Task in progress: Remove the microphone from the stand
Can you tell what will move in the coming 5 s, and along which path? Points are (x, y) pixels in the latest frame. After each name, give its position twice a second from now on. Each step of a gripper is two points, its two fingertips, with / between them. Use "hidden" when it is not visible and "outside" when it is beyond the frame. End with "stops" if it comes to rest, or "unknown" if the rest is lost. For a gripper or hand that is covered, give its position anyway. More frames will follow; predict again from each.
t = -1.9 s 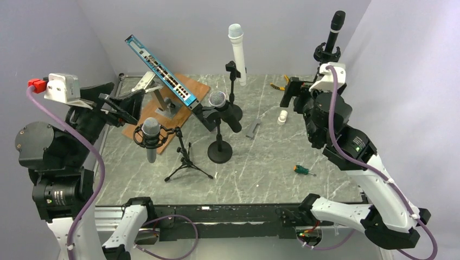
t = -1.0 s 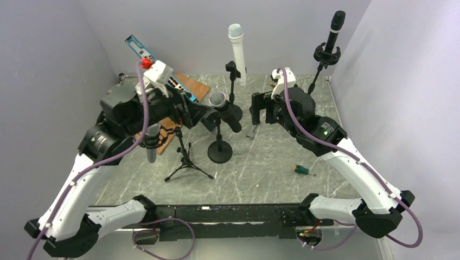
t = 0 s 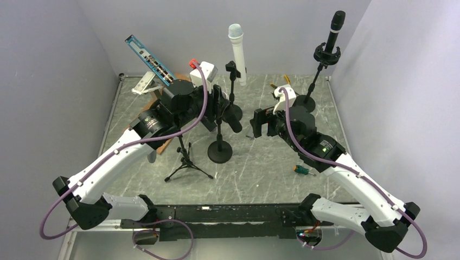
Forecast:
black microphone with silver mesh head: (226, 112) (236, 118) (248, 128) stops
black round-base microphone stand: (218, 138) (226, 141) (236, 149) stops
robot's left gripper: (216, 96)/(228, 101) (226, 101)/(236, 108) (245, 112)/(254, 120) (233, 109)/(251, 126) (208, 119)/(225, 135) (215, 114)/(230, 130) (226, 116)/(236, 137) (231, 115)/(238, 133) (233, 119)/(237, 130) (232, 118)/(237, 129) (229, 115)/(234, 131)
robot's right gripper: (251, 120)/(274, 112) (252, 123)/(274, 115) (257, 129)/(278, 118) (258, 131)/(279, 118) (241, 129)/(258, 113) (231, 127)/(247, 111) (232, 120)/(242, 110) (232, 118)/(242, 108) stops

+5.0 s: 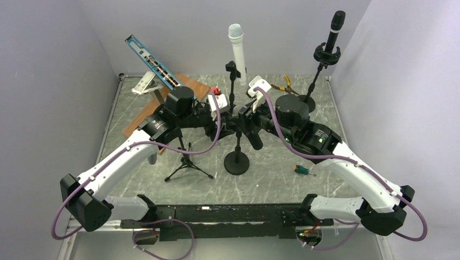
black microphone with silver mesh head: (248, 127) (249, 127) (247, 122) (249, 122) (251, 122) (251, 121) (251, 118) (253, 117) (252, 119) (251, 117) (250, 110)
black round-base microphone stand: (236, 149) (237, 147) (237, 145) (241, 144) (244, 144) (244, 142) (243, 140) (246, 139) (241, 140) stops
robot's left gripper: (229, 115)/(234, 131) (235, 124)/(236, 128) (235, 120)/(237, 130) (237, 117)/(239, 127) (235, 116)/(239, 133) (240, 120)/(243, 133) (241, 121)/(243, 131) (242, 118)/(244, 129) (241, 118)/(244, 133) (244, 120)/(245, 129) (243, 121)/(244, 130)
robot's right gripper: (233, 117)/(243, 106) (233, 117)/(243, 107) (235, 112)/(246, 102) (237, 108)/(248, 98) (238, 112)/(249, 102) (238, 113)/(248, 102) (237, 110)/(248, 99) (238, 108)/(249, 97) (241, 111)/(252, 100) (241, 110)/(252, 99) (238, 103)/(249, 91)

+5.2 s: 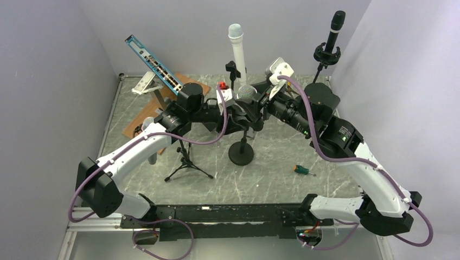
black microphone with silver mesh head: (250, 107) (250, 107) (250, 109) (249, 112) (257, 92) (275, 62) hidden (285, 160) (285, 162) stops
robot's left gripper: (244, 119)/(246, 128) (244, 118)/(246, 128) (242, 122)/(245, 136) (244, 123)/(246, 132) (245, 122)/(247, 131) (243, 121)/(246, 133) (239, 116)/(245, 136) (227, 94)/(238, 115) (174, 111)/(192, 128) (137, 123)/(160, 134) (114, 124)/(142, 132)
robot's right gripper: (237, 98)/(248, 86) (238, 98)/(249, 86) (236, 104)/(247, 92) (236, 104)/(247, 91) (240, 80)/(252, 65) (273, 59)/(290, 52) (289, 105)/(303, 105) (281, 131)/(293, 132) (278, 143)/(289, 144) (276, 144)/(291, 145) (273, 120)/(294, 122)

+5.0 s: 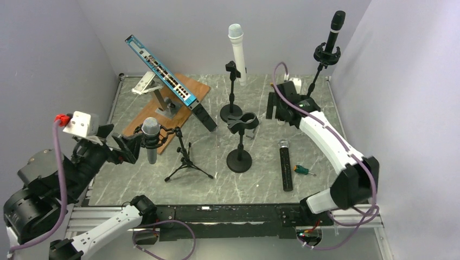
silver microphone: (151, 139) (151, 139) (151, 139) (151, 139) (151, 138) (150, 131) (151, 121) (165, 104) (223, 85) (289, 97) (295, 129)
robot's left gripper: (115, 124)/(143, 132) (118, 126)/(146, 132) (110, 133)/(136, 137) (102, 138)/(129, 140) (102, 139)/(128, 142) (105, 139)/(131, 142) (106, 140)/(132, 142) (107, 140)/(133, 142) (113, 138)/(139, 142) (126, 127)/(153, 133) (139, 121)/(165, 129)
robot's right gripper: (273, 115)/(294, 117) (238, 82)/(261, 80) (164, 119)/(181, 105) (141, 136)/(156, 124) (140, 133)/(152, 123) (138, 123)/(150, 114) (137, 114)/(149, 105) (148, 97)/(160, 87) (215, 71)/(229, 64) (293, 88)/(310, 88) (290, 108)/(304, 109)

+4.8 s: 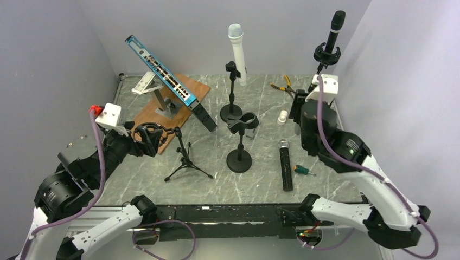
silver microphone: (299, 119) (288, 146) (278, 167) (274, 164) stops
robot's left gripper: (136, 122)/(162, 129) (139, 121)/(165, 130) (172, 119)/(192, 130) (220, 116)/(235, 129) (236, 107)/(245, 115) (245, 117)/(249, 120) (249, 129)/(250, 130) (238, 121)/(253, 131) (216, 102)/(235, 117) (118, 113)/(139, 128) (127, 125)/(150, 136)
robot's right gripper: (297, 99)/(312, 101) (285, 123)/(297, 125) (270, 148)/(281, 149) (267, 146)/(277, 147) (263, 135)/(282, 137) (268, 130)/(288, 132) (273, 128)/(294, 130) (273, 124)/(294, 126) (248, 107)/(271, 104) (183, 143)/(202, 126) (174, 155)/(192, 141)

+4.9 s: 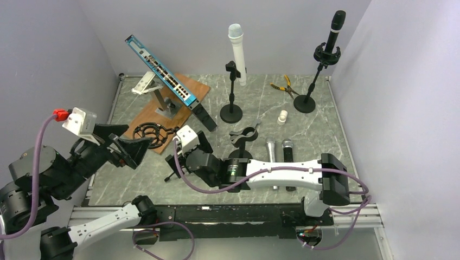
black tripod stand with shock mount: (173, 149) (173, 150) (173, 150) (176, 150) (182, 151) (182, 151) (183, 151) (184, 151) (191, 147) (196, 147) (198, 148)
robot's left gripper: (130, 125)/(153, 136) (126, 129)/(150, 138) (123, 134)/(147, 143) (135, 134)/(158, 143) (144, 135)/(168, 142) (149, 130)/(172, 137) (137, 134)/(161, 139) (129, 140)/(154, 143) (138, 153)/(160, 153) (172, 164)/(190, 163) (186, 156)/(195, 150)
robot's right gripper: (173, 158)/(192, 143) (171, 144)/(184, 135) (174, 138)/(176, 136) (176, 144)/(176, 141) (184, 148)/(185, 140) (188, 153)/(198, 137) (185, 146)/(201, 137) (184, 139)/(191, 135) (191, 136)/(192, 135) (192, 139)/(194, 137) (192, 141)/(193, 139)

